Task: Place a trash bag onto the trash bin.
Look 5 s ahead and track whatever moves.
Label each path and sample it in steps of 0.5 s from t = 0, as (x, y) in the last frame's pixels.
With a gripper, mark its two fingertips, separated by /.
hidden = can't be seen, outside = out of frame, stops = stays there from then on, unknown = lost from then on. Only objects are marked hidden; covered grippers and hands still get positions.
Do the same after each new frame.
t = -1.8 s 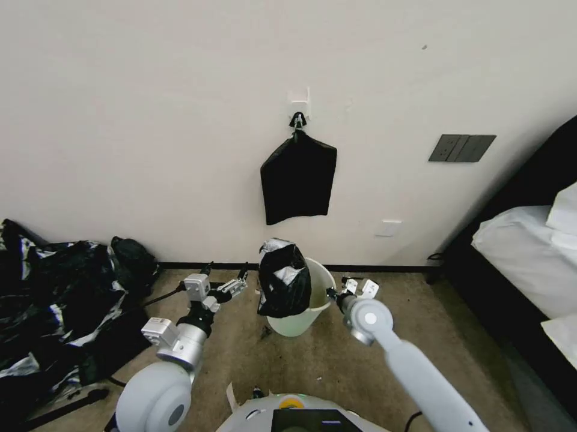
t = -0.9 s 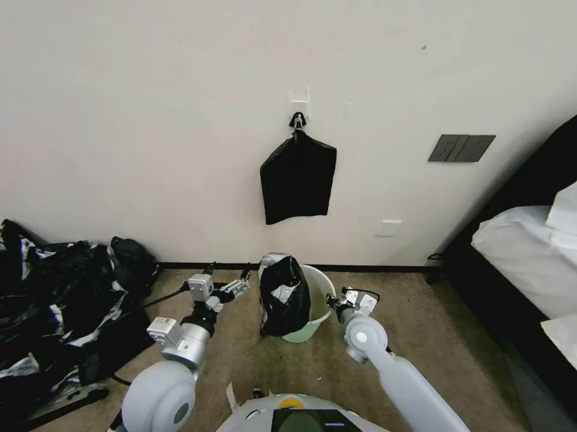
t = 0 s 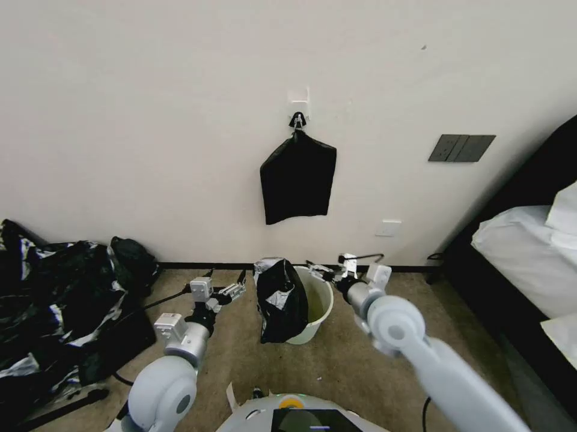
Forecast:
pale green trash bin: (298, 304) (298, 304) (298, 304) (298, 304) (298, 304) (298, 304) (298, 304) (298, 304) (298, 304) (296, 302) (291, 287)
black trash bag: (281, 301) (281, 301) (281, 301) (284, 299) (285, 299) (285, 299) (285, 299) (285, 299) (286, 299) (286, 295) (282, 286)
robot's left gripper: (213, 270)/(245, 269) (212, 270)/(244, 269) (215, 270)/(246, 269) (224, 272)/(254, 273) (238, 285)/(265, 283) (250, 287)/(275, 285) (253, 290)/(278, 287) (254, 294)/(280, 291) (264, 297)/(278, 295) (271, 297)/(272, 296) (264, 284)/(265, 284)
robot's right gripper: (334, 267)/(309, 260) (310, 283)/(285, 283) (305, 287)/(293, 287) (307, 283)/(307, 283) (309, 287)/(309, 287) (309, 287)/(309, 287) (310, 288)/(310, 288) (311, 288)/(310, 288) (310, 287)/(310, 287) (311, 287)/(311, 287) (314, 278)/(314, 278)

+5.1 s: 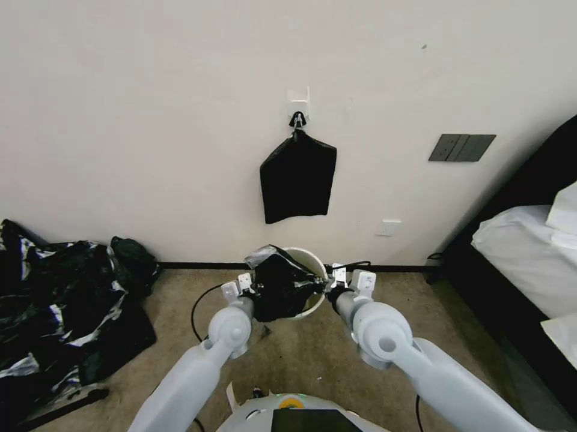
black trash bag: (281, 283) (287, 274) (290, 267) (290, 266) (287, 266) (288, 268) (289, 269) (289, 269) (295, 271) (302, 270) (300, 267)
robot's left gripper: (262, 282)/(263, 282) (253, 275)/(254, 275) (260, 269)/(260, 269) (259, 269)/(259, 269) (251, 270)/(251, 270) (254, 262)/(254, 262) (253, 257)/(253, 257) (254, 257)/(254, 258) (258, 261)/(258, 261) (264, 259)/(265, 259) (262, 253)/(262, 253)
robot's right gripper: (314, 275)/(314, 275) (331, 255)/(331, 255) (333, 256)/(333, 256) (338, 254)/(333, 253) (347, 251)/(329, 247) (309, 222)/(283, 242) (291, 233)/(275, 255) (287, 240)/(283, 247) (287, 220)/(287, 220) (305, 224)/(305, 224) (318, 230)/(314, 232)

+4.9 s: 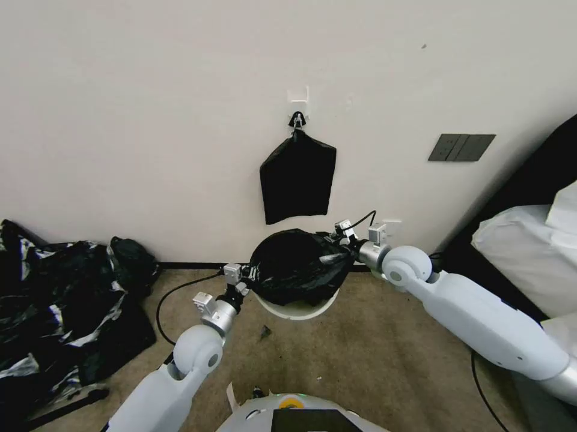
pale green trash bin: (296, 275) (295, 270) (293, 274) (285, 270) (281, 265) (282, 264) (282, 265) (286, 266) (284, 262) (281, 257) (279, 252)
black trash bag: (300, 267) (298, 264) (297, 267) (289, 264) (285, 259) (288, 258) (288, 258) (290, 260) (287, 259) (283, 257) (278, 253)
robot's left gripper: (262, 253)/(262, 253) (261, 254)/(261, 254) (262, 258)/(262, 258) (253, 255)/(253, 255) (252, 246)/(252, 246) (253, 243)/(253, 244) (253, 243)/(253, 243) (257, 244)/(257, 244) (254, 243)/(255, 243) (250, 246)/(250, 246) (249, 248)/(249, 248)
robot's right gripper: (317, 233)/(314, 235) (335, 220)/(322, 223) (338, 222)/(321, 221) (328, 211)/(308, 218) (299, 263)/(279, 286) (312, 269)/(295, 281) (316, 280)/(296, 286) (307, 274)/(283, 288) (299, 305)/(276, 324) (306, 303)/(283, 324) (308, 293)/(286, 315)

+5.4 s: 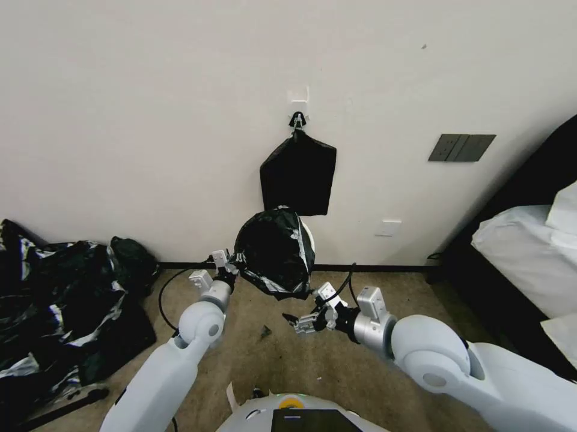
robot's right gripper: (308, 291)/(283, 314) (277, 279)/(252, 302) (275, 281)/(253, 299) (266, 299)/(248, 316) (280, 299)/(263, 317) (291, 290)/(275, 304) (310, 282)/(293, 295) (332, 249)/(301, 262) (297, 238)/(271, 245) (305, 238)/(283, 244) (298, 240)/(289, 242)

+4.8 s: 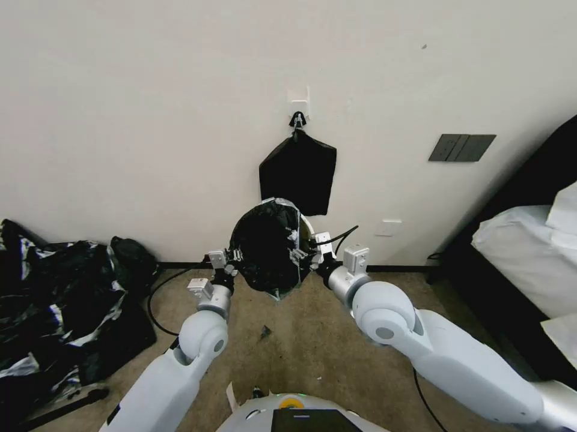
pale green trash bin: (272, 247) (272, 247) (275, 248) (277, 249) (279, 250) (279, 251) (279, 251) (280, 258) (288, 273) (296, 285) (300, 284)
black trash bag: (268, 247) (270, 247) (274, 248) (277, 248) (279, 249) (280, 251) (279, 251) (280, 257) (288, 273) (296, 286) (300, 284)
robot's left gripper: (239, 237)/(239, 237) (239, 238)/(239, 238) (240, 241)/(241, 241) (245, 240)/(246, 240) (250, 240)/(250, 240) (248, 245)/(248, 244) (251, 244)/(251, 244) (245, 248)/(245, 248) (253, 263)/(253, 263) (264, 275)/(264, 274) (267, 269)/(268, 269)
robot's right gripper: (301, 239)/(286, 243) (298, 238)/(298, 238) (318, 231)/(318, 231) (318, 229)/(318, 229) (314, 231)/(314, 231) (315, 229)/(315, 229) (317, 232)/(316, 232) (331, 230)/(320, 233) (339, 224)/(309, 230) (294, 269)/(277, 268) (285, 274)/(284, 274)

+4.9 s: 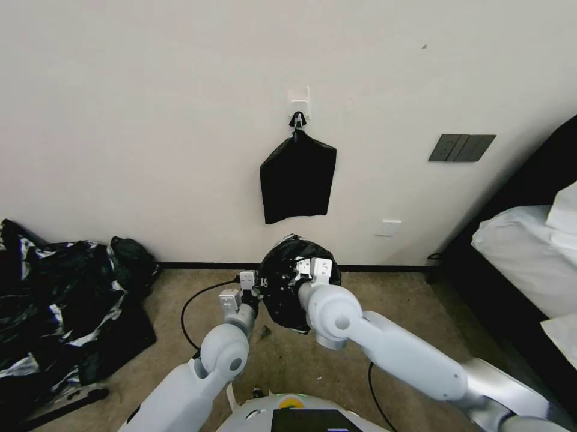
pale green trash bin: (299, 284) (302, 283) (305, 281) (307, 281) (305, 282) (300, 283) (306, 296) (316, 313) (320, 315) stops
black trash bag: (299, 284) (302, 282) (306, 282) (309, 283) (307, 283) (301, 283) (306, 297) (317, 314) (321, 315) stops
robot's left gripper: (266, 270)/(267, 270) (268, 266)/(269, 266) (269, 265)/(270, 265) (271, 265)/(272, 265) (271, 265)/(272, 265) (267, 268)/(267, 268) (275, 289)/(275, 289) (288, 303)/(288, 303) (290, 306)/(291, 306) (280, 301)/(296, 298) (263, 277)/(288, 274)
robot's right gripper: (286, 275)/(282, 275) (288, 276)/(288, 276) (294, 276)/(294, 276) (298, 275)/(298, 275) (298, 274)/(298, 274) (289, 265)/(289, 265) (312, 242)/(306, 242) (349, 238)/(322, 241) (351, 241)/(316, 245) (351, 241)/(316, 244) (362, 237)/(327, 239)

